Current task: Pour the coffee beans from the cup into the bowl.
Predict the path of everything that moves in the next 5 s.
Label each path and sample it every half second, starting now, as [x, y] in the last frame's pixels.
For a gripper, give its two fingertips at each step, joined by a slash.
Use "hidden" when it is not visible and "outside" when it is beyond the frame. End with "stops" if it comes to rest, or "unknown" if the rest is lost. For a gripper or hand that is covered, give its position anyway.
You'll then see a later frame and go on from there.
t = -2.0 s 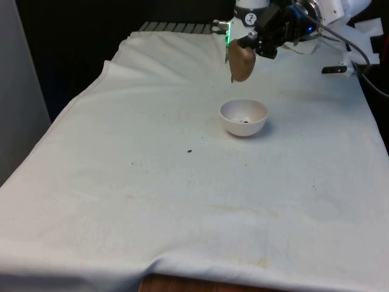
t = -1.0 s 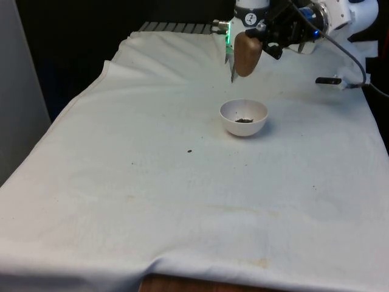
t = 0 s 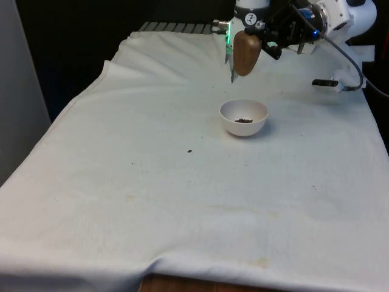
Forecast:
brown wooden cup: [247, 53] [247, 53] [239, 56] [231, 59] [222, 61] [212, 61] [201, 56] [188, 51] [179, 53] [177, 57] [176, 64]
black robot gripper: [246, 31]/[247, 38] [246, 31]/[247, 38] [236, 34]/[238, 41] [226, 37]/[229, 44] [216, 40]/[220, 47] [204, 38]/[208, 46] [192, 33]/[196, 40] [177, 27]/[182, 35] [167, 31]/[173, 37] [164, 36]/[170, 42] [162, 44]/[167, 50]

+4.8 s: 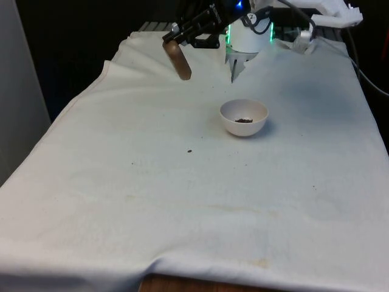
brown wooden cup: [177, 60] [174, 69] [172, 77] [171, 86] [170, 95] [168, 103] [166, 110] [165, 115] [163, 119] [164, 123] [166, 125]
black robot gripper: [163, 40]/[169, 46] [159, 52]/[165, 57] [155, 61]/[162, 65] [153, 72]/[160, 76] [151, 82]/[158, 86] [148, 92]/[156, 94] [146, 101]/[155, 103] [144, 108]/[153, 109] [142, 114]/[151, 114] [143, 119]/[152, 118] [144, 122]/[152, 120]

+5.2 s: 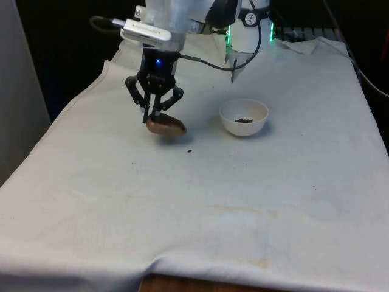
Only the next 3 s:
brown wooden cup: [166, 125] [167, 126] [167, 126] [165, 130] [163, 134] stops
black robot gripper: [144, 123]/[153, 121] [145, 124]/[153, 122] [145, 126]/[153, 123] [139, 124]/[159, 124] [132, 122]/[167, 125] [129, 115]/[168, 117] [128, 101]/[168, 103]

